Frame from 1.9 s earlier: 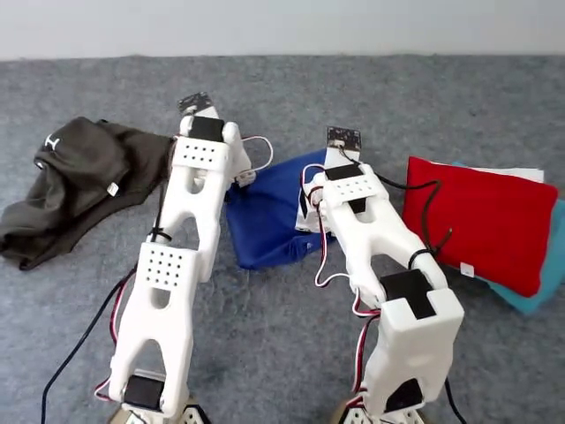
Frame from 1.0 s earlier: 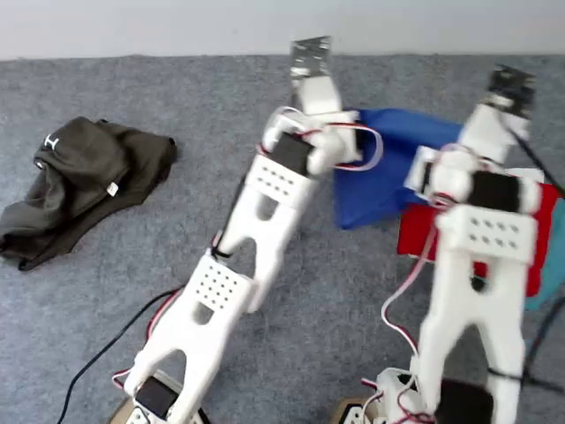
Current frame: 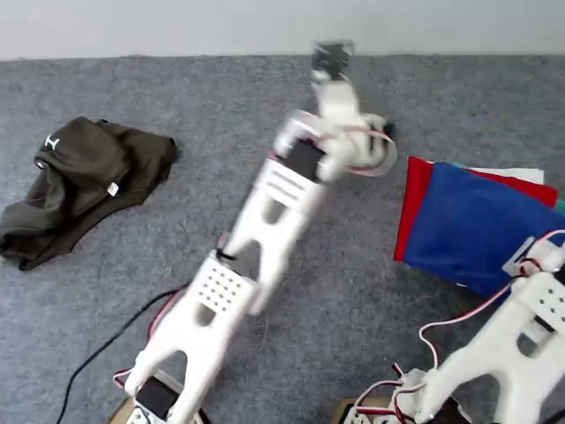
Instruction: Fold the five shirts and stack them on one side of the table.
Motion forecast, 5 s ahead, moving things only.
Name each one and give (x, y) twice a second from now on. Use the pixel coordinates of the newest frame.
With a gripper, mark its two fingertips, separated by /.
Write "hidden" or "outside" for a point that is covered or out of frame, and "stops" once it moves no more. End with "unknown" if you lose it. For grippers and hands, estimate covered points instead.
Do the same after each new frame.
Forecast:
dark olive shirt with white print: (87, 185) (87, 185) (87, 185) (86, 187) (86, 187) (86, 187) (86, 188) (111, 191) (137, 195) (137, 201) (141, 206)
left gripper: (388, 129)/(358, 132) (159, 123)/(132, 129) (60, 201)/(37, 210) (37, 249)/(25, 256) (108, 238)/(85, 240) (53, 234)/(32, 239) (44, 230)/(34, 234) (151, 181)/(140, 180) (240, 139)/(226, 134) (148, 171)/(138, 171) (72, 199)/(64, 203)
right gripper: (533, 272)/(544, 279) (471, 222)/(494, 228) (381, 214)/(403, 214) (369, 231)/(387, 230) (369, 238)/(385, 237) (369, 238)/(385, 237) (368, 236)/(383, 235) (364, 221)/(380, 220) (341, 211)/(358, 208) (242, 233)/(260, 224) (174, 244)/(191, 231)

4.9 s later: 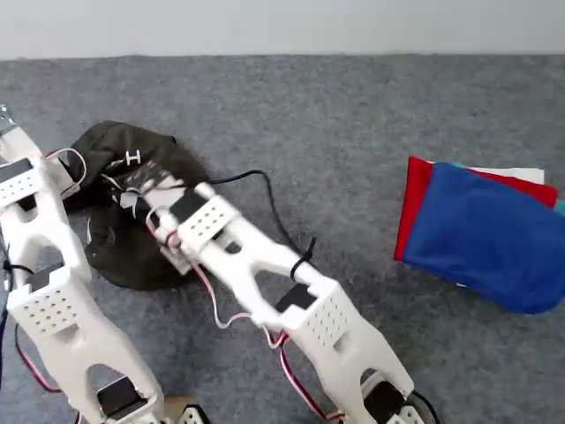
dark olive shirt with white print: (137, 205) (159, 208) (181, 212) (197, 217) (205, 226) (212, 233) (214, 233) (214, 232) (212, 212) (198, 207) (178, 218)
left gripper: (75, 196)/(68, 200) (62, 210)/(49, 215) (49, 223)/(29, 231) (50, 228)/(27, 236) (74, 218)/(49, 226) (114, 208)/(88, 214) (217, 194)/(194, 195) (248, 189)/(236, 188) (212, 138)/(206, 138) (164, 148)/(157, 149) (117, 221)/(110, 223)
right gripper: (163, 251)/(181, 237) (218, 218)/(232, 208) (273, 186)/(282, 180) (308, 172)/(318, 167) (314, 187)/(330, 179) (330, 199)/(351, 189) (379, 198)/(400, 192) (396, 202)/(417, 197) (394, 205)/(415, 200) (364, 209)/(383, 203) (315, 215)/(331, 209)

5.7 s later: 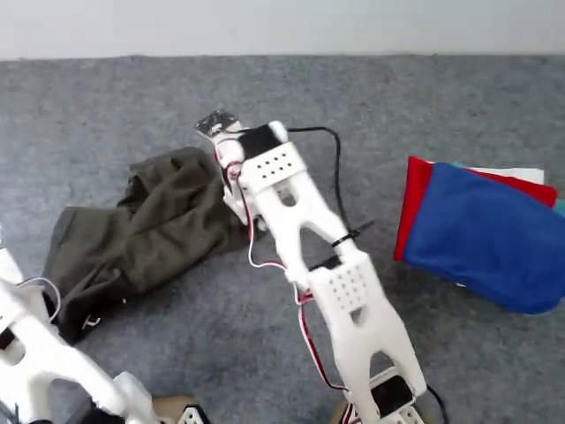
dark olive shirt with white print: (150, 235) (172, 260) (194, 285) (207, 300) (207, 300) (207, 300) (207, 293) (206, 280) (204, 250) (202, 232) (203, 243)
left gripper: (51, 323)/(44, 327) (55, 324)/(48, 328) (59, 325)/(52, 328) (62, 325)/(55, 329) (62, 325)/(55, 329) (62, 325)/(55, 329) (61, 317)/(54, 321) (60, 301)/(53, 305) (58, 262)/(51, 266) (56, 237)/(49, 242) (55, 235)/(48, 239)
right gripper: (245, 224)/(258, 217) (255, 237)/(269, 229) (264, 250)/(281, 240) (267, 261)/(283, 251) (261, 268)/(273, 261) (254, 276)/(262, 270) (241, 253)/(248, 247) (232, 221)/(240, 216) (247, 187)/(258, 181) (261, 192)/(271, 187) (280, 246)/(287, 241)

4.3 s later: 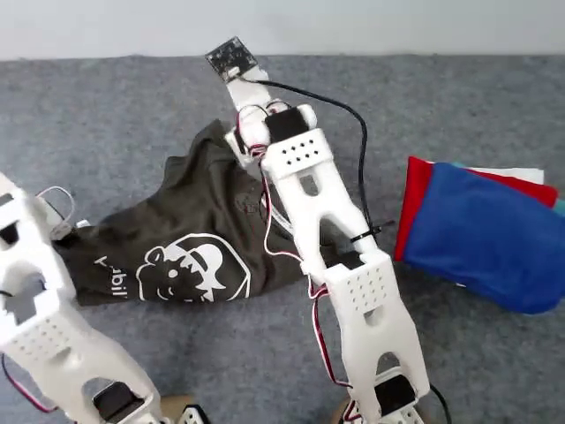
dark olive shirt with white print: (203, 231) (201, 233) (205, 257) (205, 257) (205, 257) (205, 256) (207, 252) (208, 210) (228, 180) (230, 171) (198, 170)
left gripper: (56, 238)/(49, 243) (55, 236)/(48, 240) (56, 233)/(49, 238) (59, 232)/(52, 236) (60, 231)/(53, 236) (60, 231)/(53, 236) (68, 228)/(61, 232) (61, 186)/(54, 190) (26, 193)/(19, 197) (10, 178)/(3, 182) (18, 93)/(9, 97)
right gripper: (256, 166)/(268, 161) (268, 231)/(275, 227) (298, 269)/(305, 263) (277, 210)/(292, 204) (263, 198)/(279, 192) (264, 201)/(275, 197) (266, 184)/(273, 181) (280, 107)/(287, 105) (383, 36)/(403, 32) (411, 6)/(435, 2) (302, 10)/(312, 7)

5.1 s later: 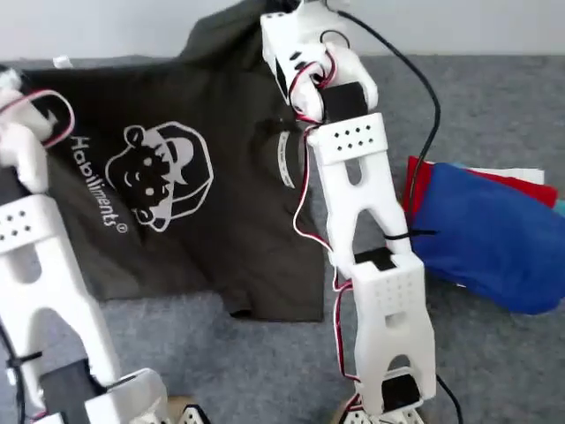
dark olive shirt with white print: (192, 170) (203, 206) (202, 227) (200, 237) stops
left gripper: (19, 76)/(11, 79) (67, 171)/(60, 176) (88, 233)/(81, 236) (72, 267)/(65, 269) (78, 279)/(69, 282) (61, 261)/(40, 268) (62, 245)/(40, 252) (79, 234)/(66, 240) (94, 226)/(87, 230) stops
right gripper: (281, 11)/(288, 8) (275, 88)/(282, 86) (278, 150)/(285, 146) (300, 230)/(307, 226) (314, 270)/(321, 266) (307, 264)/(321, 255) (284, 272)/(300, 261) (255, 297)/(268, 285) (233, 313)/(243, 302) (241, 299)/(249, 290) (237, 295)/(244, 288)

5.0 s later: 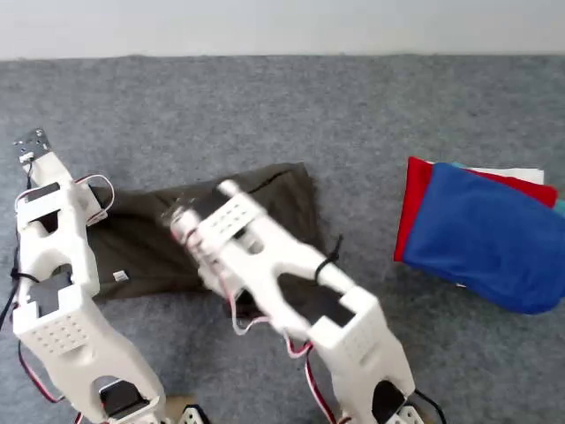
left gripper: (94, 226)/(87, 230) (94, 226)/(87, 230) (92, 228)/(85, 231) (83, 235)/(76, 239) (74, 243)/(67, 247) (68, 248)/(61, 252) (74, 244)/(67, 248) (81, 240)/(73, 244) (79, 240)/(72, 243) (71, 241)/(64, 245) (63, 239)/(56, 243)
right gripper: (237, 295)/(244, 288) (251, 262)/(259, 255) (291, 193)/(300, 189) (297, 194)/(305, 190) (304, 195)/(311, 192) (307, 197)/(315, 192) (298, 199)/(307, 192) (288, 202)/(300, 191) (280, 261)/(286, 243) (269, 310)/(271, 289) (267, 312)/(268, 292)

